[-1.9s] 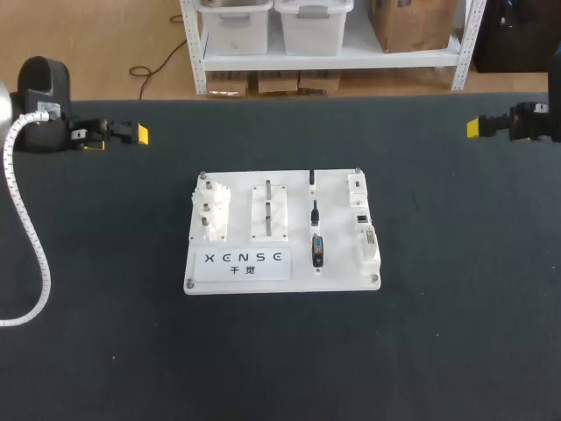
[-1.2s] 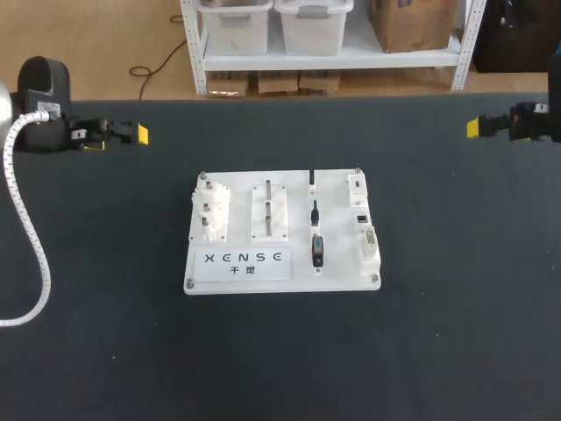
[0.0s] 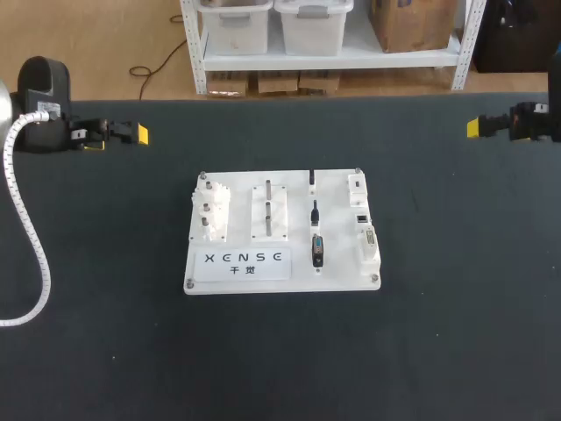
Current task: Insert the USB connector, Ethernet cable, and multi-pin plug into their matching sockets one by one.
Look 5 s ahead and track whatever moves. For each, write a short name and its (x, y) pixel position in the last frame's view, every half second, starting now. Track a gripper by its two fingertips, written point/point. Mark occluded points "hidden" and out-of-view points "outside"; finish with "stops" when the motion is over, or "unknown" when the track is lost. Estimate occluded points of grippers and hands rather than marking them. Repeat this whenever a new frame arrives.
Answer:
robot's right gripper: (471, 132)/(511, 134) (468, 132)/(508, 132) (396, 118)/(443, 117) (323, 150)/(377, 145) (302, 157)/(355, 151) (305, 161)/(357, 158) (291, 171)/(341, 172) (296, 177)/(335, 176) (305, 179)/(326, 177) (312, 182)/(318, 181) (312, 175)/(317, 175)

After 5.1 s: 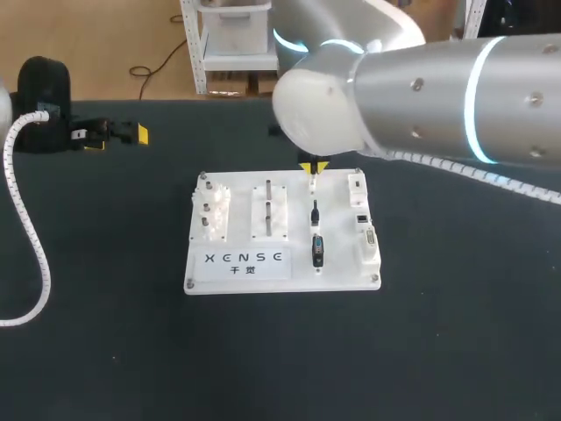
black USB connector: (314, 168) (349, 171) (359, 175) stops
robot's right gripper: (313, 172)/(318, 171) (347, 175)/(352, 174) (359, 177)/(363, 177) (360, 181)/(365, 181) stops

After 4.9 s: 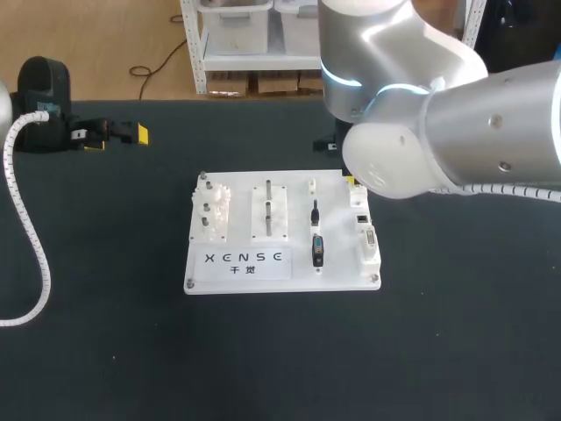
black Ethernet plug: (315, 213) (316, 213) (315, 213) (315, 213) (315, 213) (315, 213) (316, 210) (319, 194) (358, 196) (362, 202) (363, 202)
robot's right gripper: (357, 182)/(362, 182) (361, 186)/(365, 185) (350, 181)/(368, 181) (304, 194)/(356, 193) (293, 218)/(346, 219) (302, 220)/(338, 221) (314, 216)/(322, 216) (317, 198)/(325, 198) (355, 200)/(363, 200) (360, 206)/(368, 206) (360, 205)/(368, 205)

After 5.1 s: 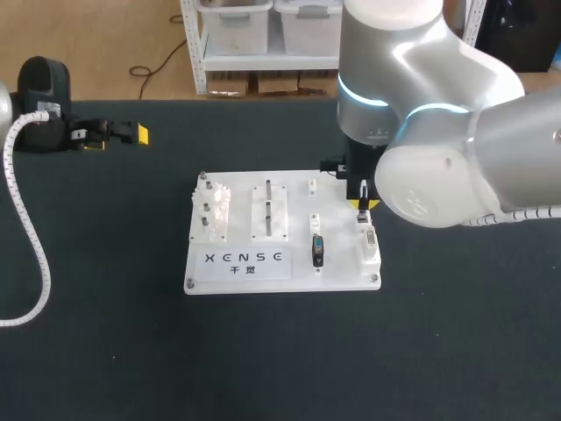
black multi-pin plug: (317, 251) (317, 251) (319, 251) (318, 251) (317, 251) (317, 251) (317, 251) (317, 251) (318, 251) (320, 248) (326, 234)
robot's right gripper: (361, 206)/(369, 206) (362, 208)/(370, 208) (364, 215)/(372, 215) (356, 209)/(371, 209) (318, 198)/(370, 197) (299, 234)/(354, 231) (299, 235)/(354, 235) (297, 246)/(353, 246) (303, 246)/(345, 247) (316, 248)/(327, 248) (316, 233)/(327, 234)

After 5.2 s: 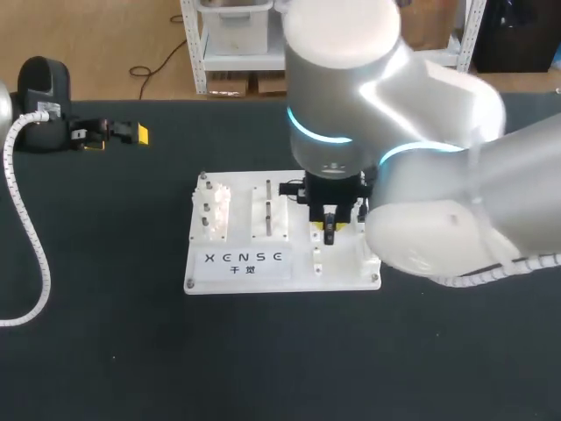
black multi-pin plug: (329, 229) (365, 223) (370, 227) (371, 228) (371, 228) (372, 229) stops
robot's right gripper: (327, 226)/(337, 226) (362, 220)/(373, 220) (368, 225)/(379, 225) (368, 223)/(378, 223) (368, 225)/(379, 225) (368, 226)/(379, 226) (369, 228)/(379, 227) (370, 230)/(380, 230) stops

